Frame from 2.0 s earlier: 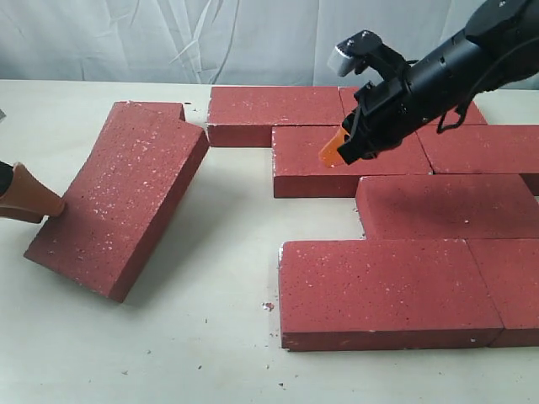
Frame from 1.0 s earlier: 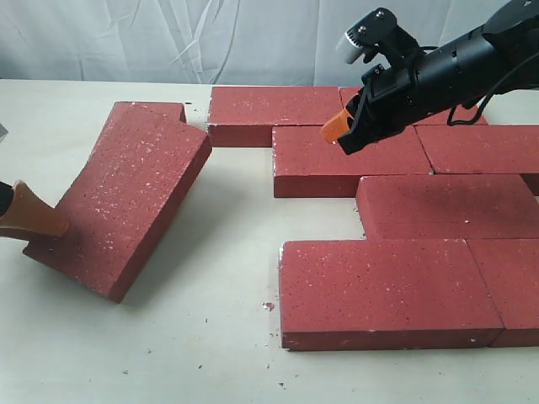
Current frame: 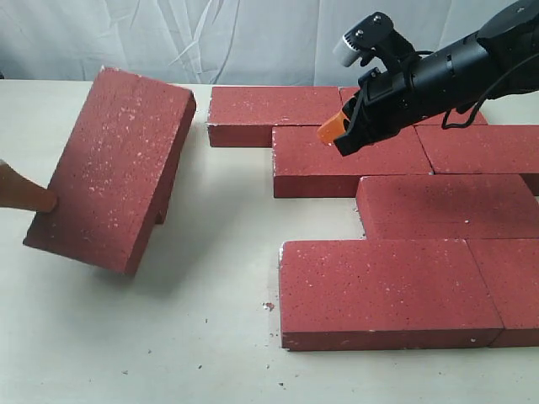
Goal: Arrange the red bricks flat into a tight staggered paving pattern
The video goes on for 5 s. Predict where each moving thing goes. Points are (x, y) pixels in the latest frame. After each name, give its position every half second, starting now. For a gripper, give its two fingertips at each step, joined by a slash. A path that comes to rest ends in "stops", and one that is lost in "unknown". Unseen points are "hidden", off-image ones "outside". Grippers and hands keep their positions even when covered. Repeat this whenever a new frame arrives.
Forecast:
red speckled brick: (113, 171) (144, 205) (154, 223) (179, 256) (179, 256) (179, 256) (184, 251) (198, 238) (205, 232) (195, 228) (182, 225)
red speckled brick: (131, 162) (131, 162) (131, 162) (131, 162) (131, 162) (131, 162) (131, 162) (132, 162) (135, 157) (133, 154) (131, 151)
robot's left gripper: (52, 206)/(57, 207) (78, 203)/(79, 212) (78, 216)/(82, 223) (42, 185)/(44, 185) (80, 292)/(80, 293) (91, 318)/(91, 318) (106, 323)/(106, 323) (106, 283)/(107, 283) (118, 262)/(118, 262) (108, 245)/(108, 246) (100, 233)/(101, 233)
robot's right gripper: (322, 135)/(322, 135) (321, 134)/(321, 134) (318, 129)/(318, 129) (301, 131)/(301, 131) (289, 164)/(289, 164) (275, 176)/(275, 176) (267, 189)/(267, 189) (277, 210)/(277, 210) (293, 217)/(293, 217) (285, 230)/(285, 230) (279, 235)/(279, 235)

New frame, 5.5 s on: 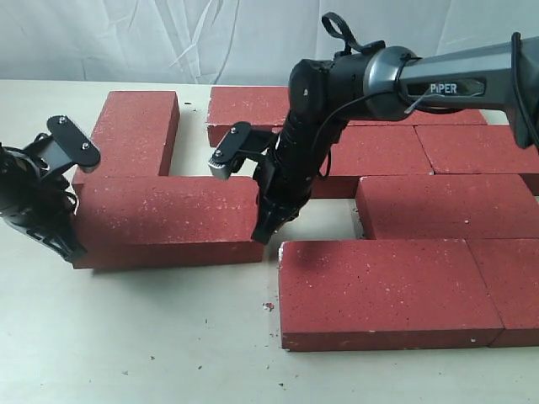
red speckled brick: (168, 222) (187, 224) (190, 224) (190, 224) (184, 226) (189, 223) (191, 221) (202, 221) (223, 222) (229, 221) (264, 221)
robot's left gripper: (81, 228)/(81, 228) (94, 234)/(94, 234) (81, 223)/(81, 224) (88, 233)/(89, 233) (88, 232)/(88, 232) (100, 226)/(101, 226) (101, 226)/(101, 226) (113, 230)/(114, 230) (133, 234)/(134, 234) (142, 232)/(142, 232) (173, 233)/(174, 233)
robot's right gripper: (262, 233)/(262, 233) (286, 224)/(286, 224) (331, 196)/(331, 196) (291, 203)/(291, 203) (273, 216)/(273, 216) (285, 211)/(285, 211) (311, 211)/(311, 211) (322, 196)/(322, 196) stops

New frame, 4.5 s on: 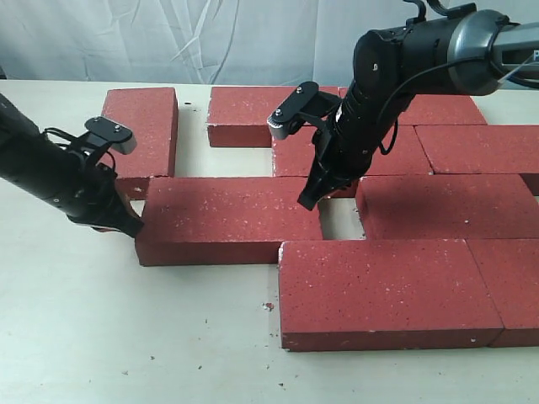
red speckled brick: (229, 221) (264, 221) (275, 220) stops
robot's left gripper: (142, 232)/(142, 232) (173, 233)/(174, 233) (184, 228)/(184, 228) (198, 234)/(198, 234) (181, 219)/(181, 219) (166, 206)/(166, 206) (182, 229)/(182, 229) (188, 228)/(188, 228) (173, 223)/(174, 223) (191, 229)/(191, 229) (168, 220)/(168, 220)
robot's right gripper: (322, 195)/(322, 195) (322, 194)/(322, 194) (322, 194)/(322, 194) (322, 194)/(322, 194) (322, 194)/(322, 194) (291, 202)/(291, 202) (303, 214)/(303, 214) (303, 212)/(303, 212) stops

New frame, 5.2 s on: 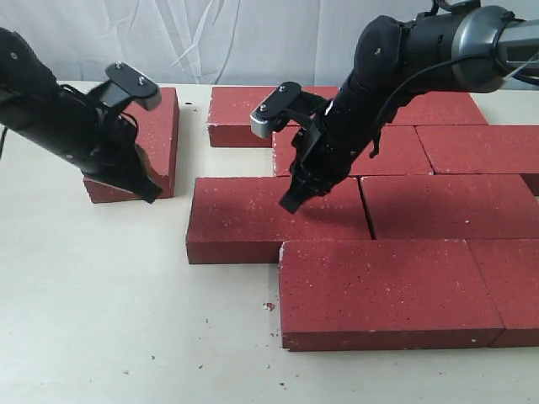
red speckled brick: (134, 144) (134, 144) (134, 144) (131, 151) (128, 158) (127, 160) (127, 160) (127, 160) (127, 160) (123, 158) (115, 154)
robot's left gripper: (157, 183)/(157, 183) (48, 114)/(48, 114) (71, 160)/(72, 160) (82, 174)/(82, 175) (99, 201)/(99, 201) (61, 174)/(61, 174) (13, 117)/(14, 117) (55, 66)/(55, 66) (86, 96)/(86, 96) (92, 111)/(93, 111) (70, 118)/(70, 118)
robot's right gripper: (288, 201)/(288, 201) (226, 137)/(226, 137) (201, 133)/(201, 133) (184, 158)/(184, 158) (178, 154)/(178, 154) (191, 140)/(191, 140) (151, 167)/(151, 167) (137, 205)/(137, 205) (146, 207)/(146, 207) (169, 210)/(169, 210) (185, 185)/(185, 185)

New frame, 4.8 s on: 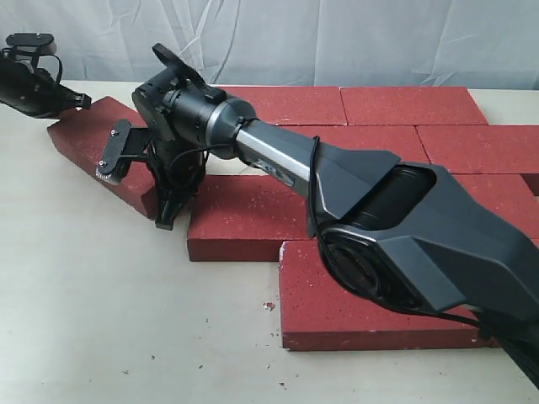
robot's left gripper: (81, 117)/(81, 117) (53, 153)/(53, 153) (34, 142)/(34, 142) (1, 150)/(1, 150) (28, 151)/(28, 151) (21, 166)/(21, 166) (38, 163)/(39, 163) (38, 163)/(39, 163) (37, 161)/(38, 161) (29, 154)/(29, 154) (31, 146)/(31, 146)
robot's right gripper: (182, 196)/(182, 196) (196, 169)/(196, 169) (221, 146)/(221, 146) (274, 175)/(274, 175) (342, 132)/(342, 132) (314, 144)/(314, 144) (225, 151)/(225, 151) (156, 176)/(156, 176) (166, 175)/(166, 175) (180, 123)/(180, 123) (212, 151)/(212, 151)

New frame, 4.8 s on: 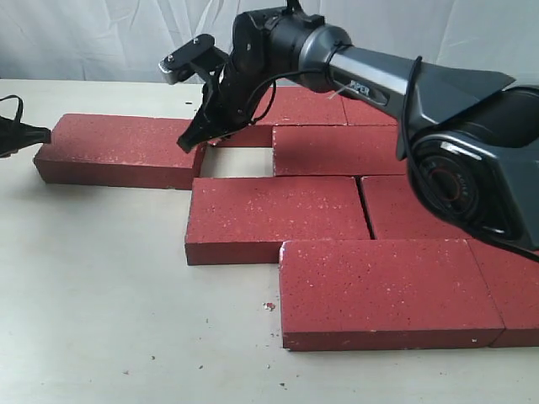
red speckled brick: (120, 151) (120, 151) (121, 152) (123, 156) (124, 157) (124, 157) (124, 157) (124, 157) (124, 158) (124, 160) (126, 163)
robot's left gripper: (21, 147)/(21, 147) (40, 147)/(41, 147) (45, 154)/(45, 154) (49, 159)/(49, 159) (40, 147)/(41, 147) (43, 151)/(43, 151) (51, 156)/(51, 156) (43, 155)/(43, 155) (46, 160)/(47, 160) (52, 158)/(52, 158) (55, 167)/(55, 167)
robot's right gripper: (210, 140)/(210, 140) (209, 155)/(209, 155) (202, 156)/(202, 156) (216, 158)/(216, 158) (217, 146)/(217, 146) (210, 149)/(210, 149) (210, 154)/(210, 154) (220, 153)/(220, 153) (212, 144)/(212, 144) (211, 151)/(211, 151) (215, 163)/(215, 163)

